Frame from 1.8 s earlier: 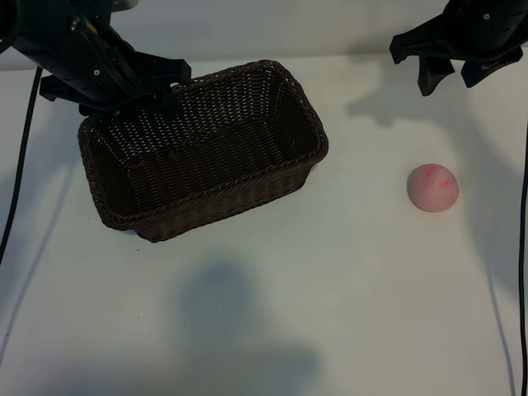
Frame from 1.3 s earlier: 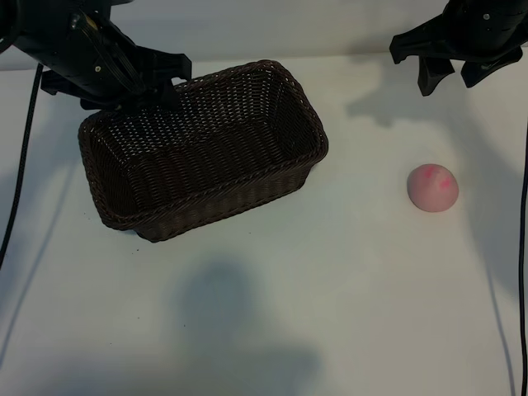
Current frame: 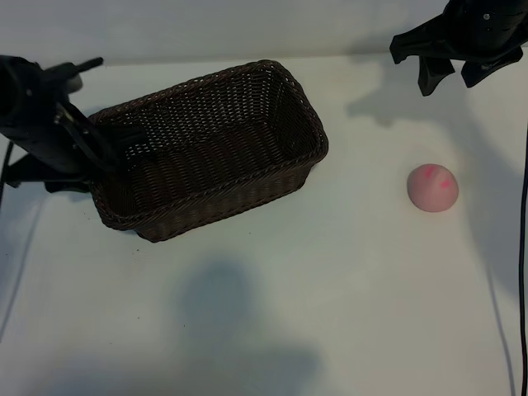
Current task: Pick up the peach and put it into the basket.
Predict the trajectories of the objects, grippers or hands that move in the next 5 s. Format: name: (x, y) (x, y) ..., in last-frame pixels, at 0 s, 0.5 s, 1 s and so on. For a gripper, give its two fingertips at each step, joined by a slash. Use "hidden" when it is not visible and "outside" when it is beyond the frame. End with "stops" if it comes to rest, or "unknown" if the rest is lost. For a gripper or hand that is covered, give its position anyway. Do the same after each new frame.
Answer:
dark brown wicker basket: (205, 150) (206, 150) (214, 147) (241, 137) (266, 132) (281, 141) (286, 150) stops
robot's left gripper: (91, 185)/(124, 174) (106, 197)/(128, 189) (119, 189)/(126, 186) (156, 179)/(162, 177) (159, 143)/(165, 141) (194, 152)/(200, 151) (196, 159)/(201, 158) (189, 156)/(212, 150) (137, 114)/(174, 110) (129, 100)/(168, 96) (122, 100)/(161, 97)
robot's right gripper: (425, 89)/(464, 82) (425, 89)/(464, 82) (425, 89)/(464, 82) (425, 89)/(464, 82) (425, 89)/(464, 82) (425, 89)/(464, 82) (425, 89)/(464, 82) (425, 89)/(464, 82) (425, 89)/(464, 82) (424, 92)/(462, 84) (430, 124)/(468, 117)

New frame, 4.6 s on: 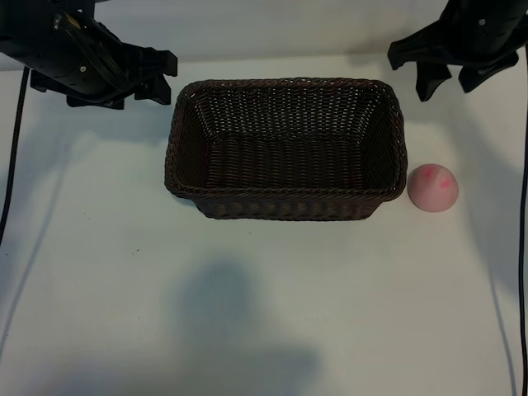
pink peach: (433, 188) (433, 188) (433, 188) (433, 190) (435, 182) (446, 132) (431, 105) (363, 125) (295, 144) (294, 171) (294, 183)
robot's left gripper: (128, 100)/(167, 96) (122, 99)/(161, 97) (119, 95)/(158, 93) (122, 88)/(162, 86) (128, 73)/(168, 67) stops
robot's right gripper: (423, 95)/(461, 88) (431, 130)/(468, 123) (420, 177)/(455, 172) (421, 194)/(445, 191) (433, 189)/(436, 188) (452, 123)/(455, 122) (446, 97)/(448, 97) (377, 116)/(379, 115) (297, 140)/(299, 139) (283, 161)/(303, 154) (289, 132)/(318, 119)

